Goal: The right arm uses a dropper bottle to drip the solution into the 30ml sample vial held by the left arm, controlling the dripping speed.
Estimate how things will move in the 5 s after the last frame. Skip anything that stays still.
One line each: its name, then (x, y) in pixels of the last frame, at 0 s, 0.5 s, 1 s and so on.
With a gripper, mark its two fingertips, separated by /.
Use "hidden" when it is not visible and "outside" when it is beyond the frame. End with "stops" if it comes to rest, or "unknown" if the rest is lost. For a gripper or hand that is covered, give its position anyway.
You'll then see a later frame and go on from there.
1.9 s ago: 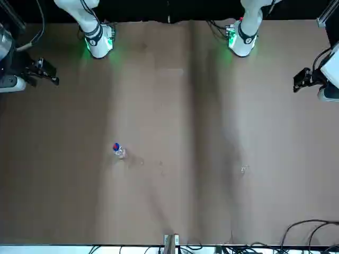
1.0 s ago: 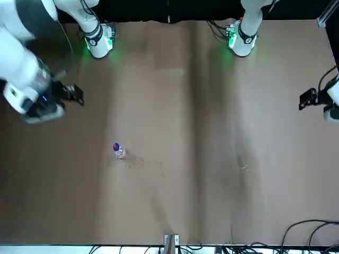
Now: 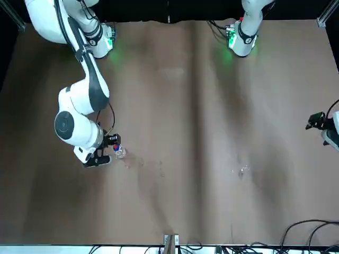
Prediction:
right gripper: (309, 120)/(306, 129) (298, 136)/(303, 153) (280, 152)/(289, 174) (260, 163)/(267, 185) (251, 165)/(258, 186) (245, 165)/(252, 186) (242, 163)/(248, 184) (238, 162)/(244, 183) (236, 163)/(241, 182) (237, 166)/(241, 180) (237, 168)/(240, 179)

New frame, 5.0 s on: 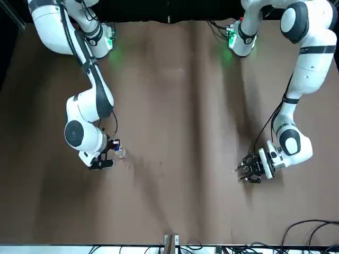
dropper with red bulb: (117, 148) (117, 148) (117, 148) (116, 146) (114, 143) (112, 141) (112, 138) (115, 134) (126, 127) (137, 125) (146, 131)
clear glass sample vial: (243, 170) (243, 171) (242, 171) (243, 172) (244, 173) (239, 175) (228, 174) (211, 168) (196, 155) (182, 144) (175, 139)
left gripper: (116, 148)/(118, 146) (116, 148)/(118, 146) (116, 148)/(118, 146) (115, 146)/(117, 144) (113, 143)/(115, 141) (111, 141)/(113, 138) (110, 138)/(112, 135) (113, 134)/(114, 131) (124, 127)/(125, 124) (135, 125)/(136, 122) (144, 132)/(145, 128)
right gripper: (237, 168)/(240, 179) (237, 168)/(240, 178) (238, 169)/(240, 177) (238, 170)/(240, 177) (239, 170)/(242, 178) (232, 173)/(234, 181) (222, 173)/(223, 180) (206, 167)/(207, 175) (192, 153)/(194, 160) (179, 141)/(181, 148) (173, 137)/(175, 143)

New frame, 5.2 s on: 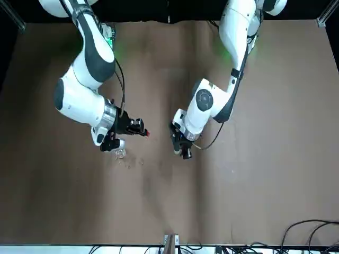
dropper with red bulb: (149, 135) (156, 139) (162, 139) (165, 137) (166, 138) (167, 138) (168, 138) (165, 139) (163, 136) (160, 136) (136, 140)
clear glass sample vial: (174, 139) (173, 138) (172, 137) (172, 137) (172, 137) (172, 137) (172, 137) (172, 137) (173, 139) (180, 145) (203, 161)
left gripper: (147, 136)/(148, 132) (154, 140)/(156, 136) (160, 139)/(161, 136) (163, 138)/(164, 134) (164, 138)/(166, 135) (166, 139)/(167, 135) (166, 138)/(167, 135) (164, 139)/(165, 135) (162, 136)/(163, 133) (158, 136)/(159, 133) (134, 140)/(135, 137)
right gripper: (172, 136)/(174, 142) (170, 135)/(172, 141) (169, 134)/(171, 141) (169, 134)/(171, 141) (169, 134)/(171, 141) (169, 134)/(171, 141) (169, 134)/(171, 141) (169, 135)/(171, 141) (171, 136)/(173, 142) (177, 142)/(180, 148) (201, 159)/(202, 166)

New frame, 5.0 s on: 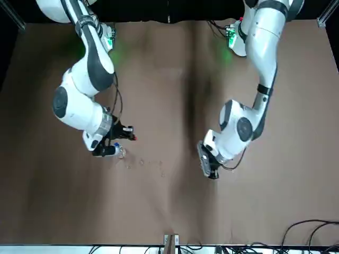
dropper with red bulb: (136, 140) (119, 141) (114, 141) (109, 142) (109, 142) (109, 144) (110, 144) (111, 145) (113, 146) stops
clear glass sample vial: (203, 161) (220, 171) (232, 173) (240, 174) (236, 173) (229, 172) (222, 171) (220, 171) stops
left gripper: (134, 140)/(135, 137) (117, 141)/(118, 137) (111, 141)/(113, 138) (107, 142)/(109, 139) (107, 142)/(109, 140) (107, 144)/(109, 141) (108, 145)/(110, 142) (109, 146)/(111, 143) (111, 147)/(113, 144) (102, 137)/(103, 133) (93, 127)/(93, 122)
right gripper: (201, 159)/(202, 166) (216, 169)/(217, 177) (226, 171)/(227, 178) (234, 171)/(235, 179) (230, 170)/(231, 178) (223, 168)/(224, 175) (218, 167)/(219, 174) (215, 167)/(216, 174) (211, 167)/(212, 175) (214, 167)/(215, 179) (216, 166)/(219, 183)

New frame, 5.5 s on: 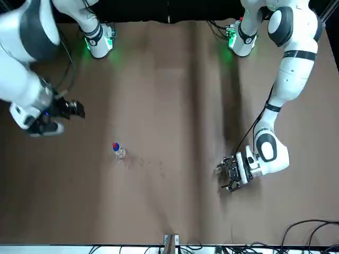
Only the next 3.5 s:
left gripper: (84, 117)/(83, 112) (81, 104)/(79, 98) (76, 103)/(75, 96) (73, 102)/(72, 95) (74, 97)/(73, 91) (73, 96)/(72, 90) (65, 90)/(64, 84) (57, 83)/(56, 77)
right gripper: (218, 166)/(221, 187) (231, 166)/(235, 188) (244, 162)/(251, 186) (257, 152)/(270, 171) (279, 115)/(279, 126) (287, 99)/(288, 108) (288, 96)/(288, 106) (288, 95)/(288, 104)

